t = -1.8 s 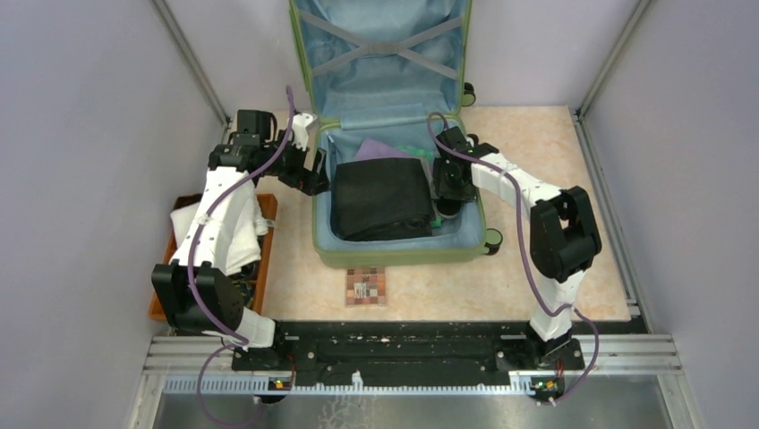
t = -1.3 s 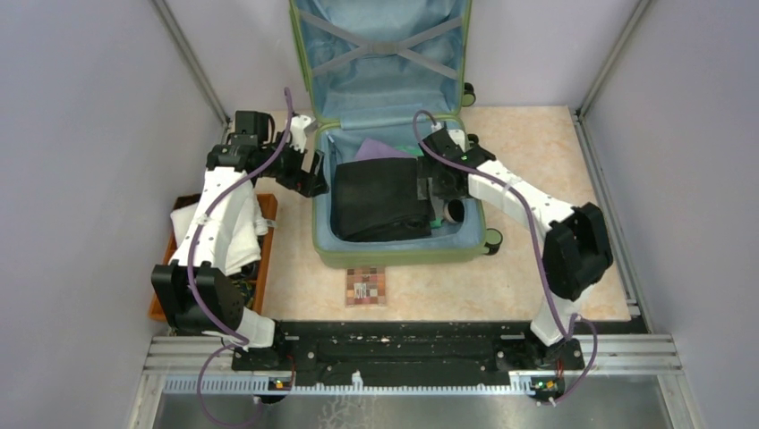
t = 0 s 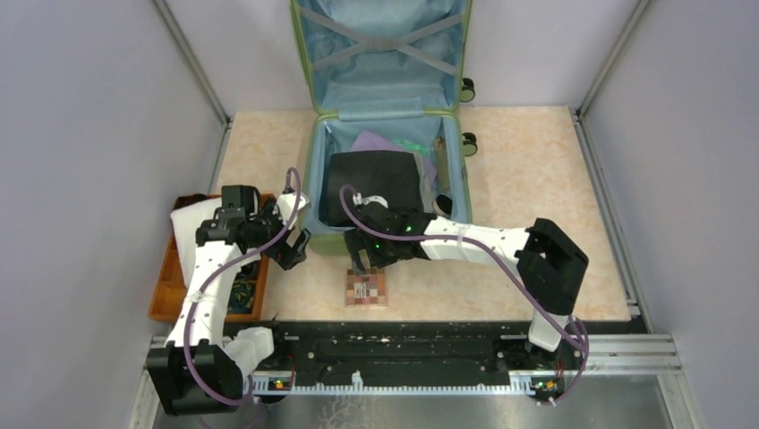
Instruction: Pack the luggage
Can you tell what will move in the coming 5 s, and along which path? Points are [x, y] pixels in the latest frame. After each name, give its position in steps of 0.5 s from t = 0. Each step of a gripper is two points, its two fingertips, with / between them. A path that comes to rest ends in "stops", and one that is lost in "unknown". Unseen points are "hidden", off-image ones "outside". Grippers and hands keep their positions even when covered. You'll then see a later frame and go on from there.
eyeshadow palette: [365, 287] [365, 287] [365, 287] [365, 287] [365, 287] [365, 287] [370, 286] [381, 283] [388, 282] [387, 280] [385, 271]
robot's left gripper: [283, 236]/[305, 257] [287, 248]/[299, 280] [317, 255]/[312, 284] [352, 268]/[337, 293] [351, 263]/[343, 284] [326, 299]/[325, 306] [345, 287]/[344, 292] [362, 288]/[361, 293] stops
robot's right gripper: [357, 267]/[388, 256] [371, 281]/[402, 271] [363, 289]/[394, 285] [369, 287]/[399, 289] [381, 289]/[410, 294] [375, 284]/[403, 292] [370, 280]/[397, 292] [377, 280]/[403, 294] [383, 279]/[407, 289] [386, 280]/[404, 290] [385, 264]/[399, 274]

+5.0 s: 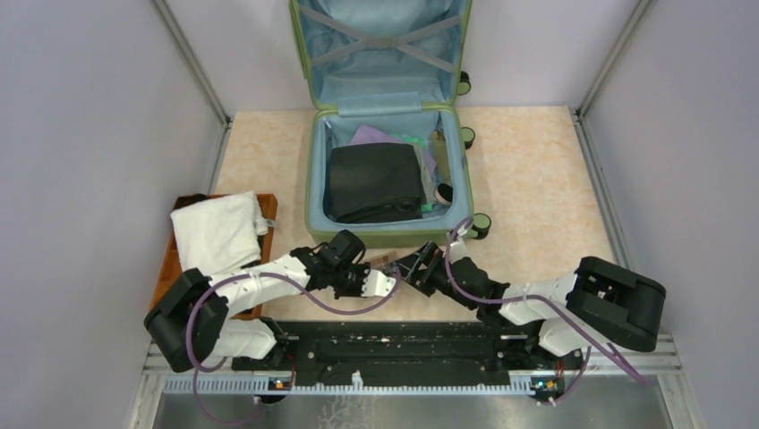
robot's left gripper: [362, 291]/[361, 294] [366, 292]/[365, 294] [370, 288]/[370, 290] [369, 286]/[369, 288] [360, 288]/[359, 290] [363, 284]/[362, 286] [361, 280]/[361, 282] [357, 278]/[357, 280] [358, 280]/[357, 281] [355, 284]/[355, 284] [354, 277]/[354, 277]
robot's right gripper: [385, 264]/[399, 274] [370, 251]/[378, 263] [372, 255]/[385, 267] [401, 271]/[431, 278] [385, 262]/[414, 262] [380, 281]/[405, 282] [383, 280]/[401, 285] [384, 272]/[396, 279] [380, 269]/[403, 279] stops

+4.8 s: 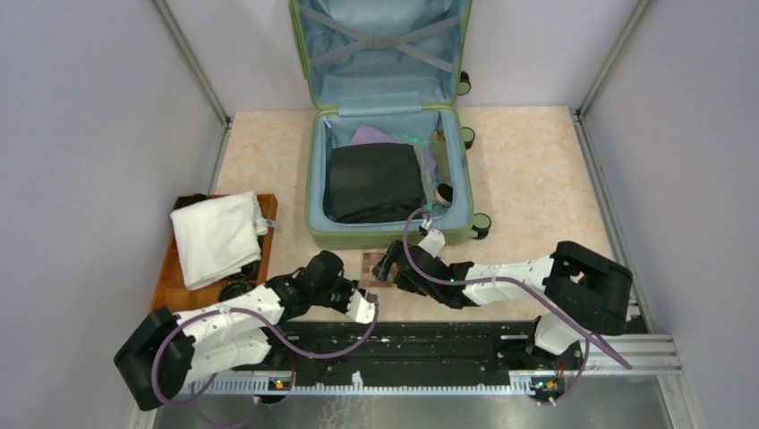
eyeshadow palette: [381, 269] [386, 267] [396, 267] [400, 266] [404, 266] [409, 268] [413, 270] [410, 269] [408, 268] [405, 269] [401, 271]
robot's left gripper: [357, 292]/[357, 292] [353, 274]/[353, 274] [378, 268]/[378, 268] [385, 274]/[385, 274] [380, 275]/[380, 275] [387, 280]/[387, 280] [386, 279]/[386, 279] [389, 275]/[389, 275] [386, 273]/[386, 273] [380, 268]/[380, 268] [380, 265]/[380, 265]
robot's right gripper: [374, 269]/[402, 279] [382, 267]/[409, 278] [393, 267]/[417, 277] [402, 271]/[423, 281] [399, 257]/[414, 265] [384, 256]/[393, 264] [412, 254]/[437, 266] [402, 256]/[429, 267] [403, 255]/[424, 265] [398, 265]/[415, 278] [391, 274]/[408, 286]

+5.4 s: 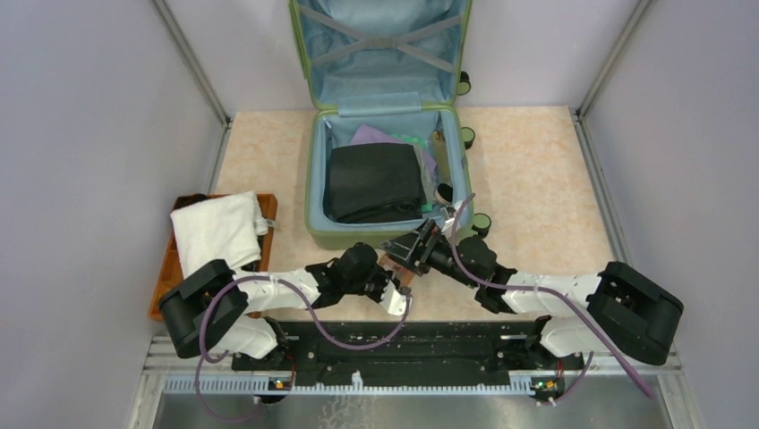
eyeshadow palette: [395, 270] [395, 274] [397, 275] [411, 285] [421, 291] [427, 294] [430, 293] [433, 293] [435, 283] [437, 270] [439, 230]
robot's left gripper: [395, 279]/[395, 279] [366, 251]/[365, 257] [379, 258]/[378, 266] [397, 289]/[394, 298] [391, 269]/[390, 278] [412, 274]/[409, 284] [413, 286]/[410, 296] [413, 290]/[410, 300] [409, 293]/[406, 302] [387, 262]/[385, 276] [343, 167]/[356, 194]
robot's right gripper: [379, 243]/[389, 254] [401, 244]/[417, 259] [411, 268]/[435, 282] [426, 277]/[452, 293] [425, 291]/[447, 310] [428, 303]/[448, 325] [430, 306]/[443, 325] [432, 312]/[439, 322] [435, 297]/[436, 298] [439, 290]/[440, 292] [434, 246]/[436, 246]

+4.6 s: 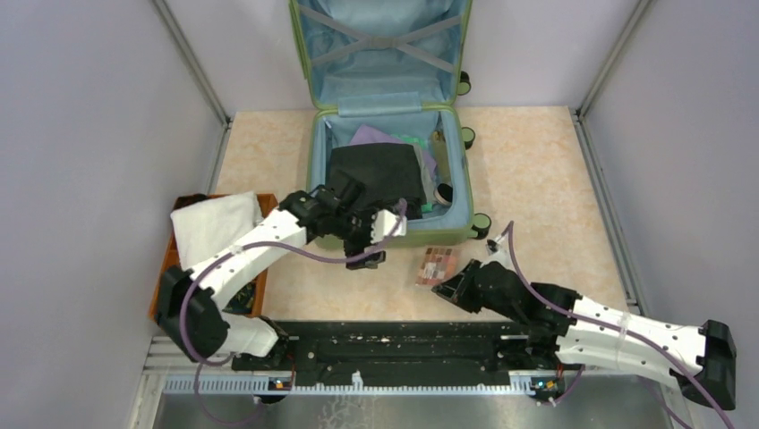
eyeshadow palette: [438, 267] [439, 218] [440, 179] [441, 184] stops
robot's left gripper: [378, 235]/[377, 267] [329, 161]/[344, 183] [311, 172]/[330, 192] [311, 173]/[331, 193] [313, 172]/[333, 190] [313, 173]/[332, 192] [312, 173]/[332, 192] [312, 172]/[332, 191] [312, 171]/[332, 189] [305, 161]/[327, 178] [306, 167]/[327, 183]
robot's right gripper: [436, 289]/[437, 290] [450, 202]/[451, 203] [443, 199]/[445, 200] [435, 196]/[441, 197] [442, 176]/[470, 178] [440, 183]/[460, 184] [441, 180]/[445, 181] [440, 183]/[441, 183] [435, 177]/[448, 177] [446, 164]/[466, 166] [440, 182]/[456, 184]

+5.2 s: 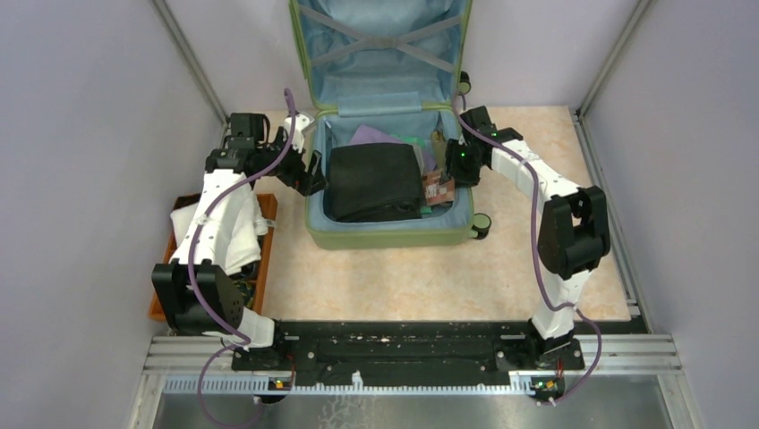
green hard-shell suitcase: [387, 126] [387, 126] [387, 126] [387, 126] [387, 126] [387, 126] [388, 126] [388, 132] [383, 148] [377, 165] [381, 167]
robot's left gripper: [305, 168]/[327, 184] [305, 167]/[327, 184] [305, 167]/[327, 184] [304, 162]/[327, 177] [291, 146]/[314, 159] [291, 153]/[314, 165] [273, 162]/[299, 170] [261, 162]/[290, 170] [242, 163]/[274, 170] [238, 180]/[270, 188] [251, 191]/[279, 195]
robot's right gripper: [439, 184]/[453, 186] [437, 186]/[450, 190] [425, 164]/[446, 167] [447, 135]/[473, 141] [468, 54]/[487, 57] [453, 48]/[465, 48] [458, 54]/[459, 54] [466, 91]/[467, 90] [461, 184]/[480, 189] [484, 181]/[495, 189] [471, 202]/[474, 204]

